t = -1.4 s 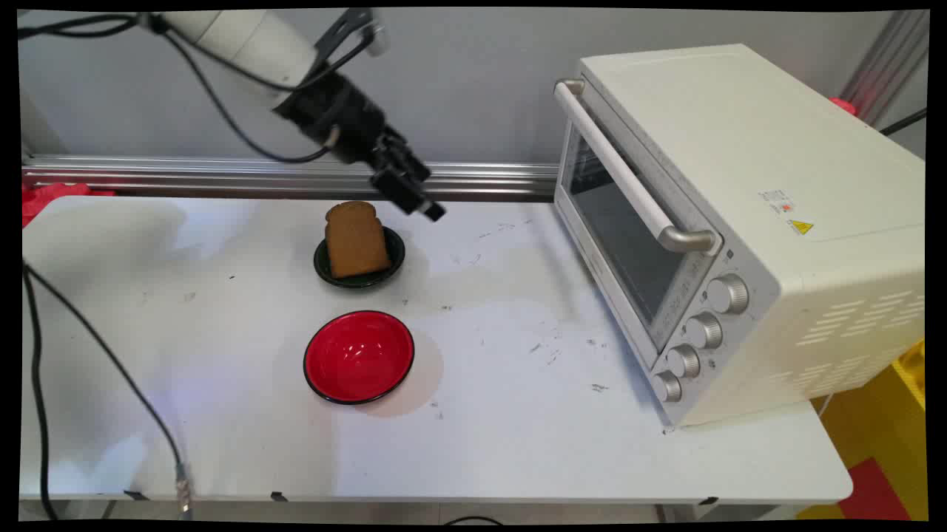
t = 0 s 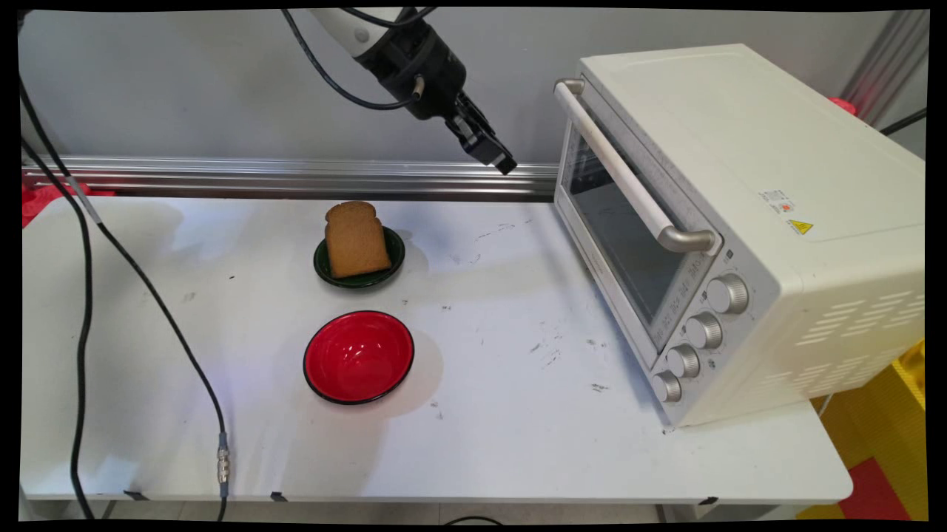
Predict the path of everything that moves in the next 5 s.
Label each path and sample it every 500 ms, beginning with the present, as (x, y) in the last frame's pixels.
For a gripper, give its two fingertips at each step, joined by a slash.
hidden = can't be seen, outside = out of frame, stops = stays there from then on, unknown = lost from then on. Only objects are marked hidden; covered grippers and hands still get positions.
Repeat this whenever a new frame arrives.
toaster oven glass door: (624, 216) (624, 216) (624, 216) (624, 216) (624, 216) (624, 216) (623, 216) (620, 218) (617, 219) (600, 225) (583, 232)
black robot gripper: (506, 171)/(513, 166) (511, 167)/(518, 160) (541, 150)/(548, 144) (580, 129)/(588, 121) (610, 122)/(618, 115) (624, 132)/(631, 124) (626, 144)/(633, 137) (620, 157)/(627, 150) (614, 170)/(621, 163) (582, 180)/(590, 173) (550, 199)/(558, 192)

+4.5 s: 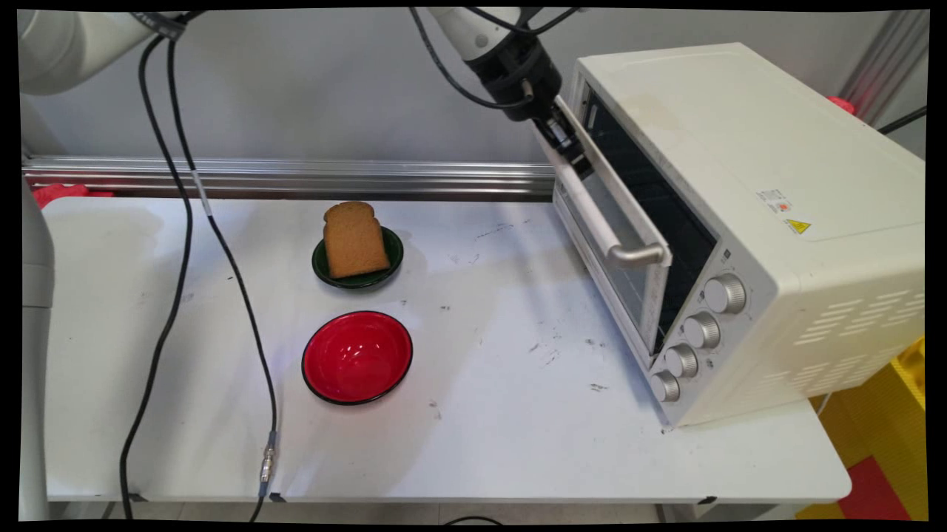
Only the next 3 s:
toaster oven glass door: (601, 225) (584, 232) (571, 239) (557, 246) (545, 253) (541, 259) (537, 263)
black robot gripper: (584, 179)/(592, 171) (553, 198)/(560, 191) (533, 214)/(540, 206) (515, 229)/(520, 222) (497, 243)/(502, 236) (487, 250)/(491, 243) (479, 256)/(484, 248)

